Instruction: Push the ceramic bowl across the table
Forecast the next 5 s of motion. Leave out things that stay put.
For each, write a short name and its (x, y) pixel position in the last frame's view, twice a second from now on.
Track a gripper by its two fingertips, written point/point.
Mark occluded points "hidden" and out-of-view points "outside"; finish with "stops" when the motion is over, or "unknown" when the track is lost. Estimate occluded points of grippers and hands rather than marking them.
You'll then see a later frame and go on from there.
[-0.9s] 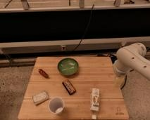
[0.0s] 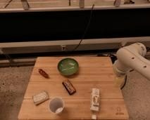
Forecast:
robot's right gripper: (116, 87)/(111, 70) (116, 87)/(111, 70) (109, 83)/(105, 67) (103, 79)/(99, 64) (100, 76)/(95, 62) (98, 75)/(93, 61) (97, 75)/(92, 61) (96, 74)/(91, 61) (96, 74)/(91, 61) (95, 74)/(90, 61) (94, 72)/(90, 63)

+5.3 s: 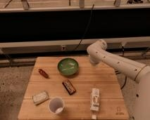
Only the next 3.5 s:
green ceramic bowl: (68, 67) (68, 67) (68, 67) (68, 67) (68, 67) (67, 67) (62, 68) (60, 68)
robot's right gripper: (93, 72)/(90, 63) (90, 68)/(89, 66) (89, 67)/(88, 66) (87, 67)/(87, 66) (85, 68)/(84, 67) (79, 68)/(79, 67) (75, 69)/(74, 68) (69, 69)/(68, 69)

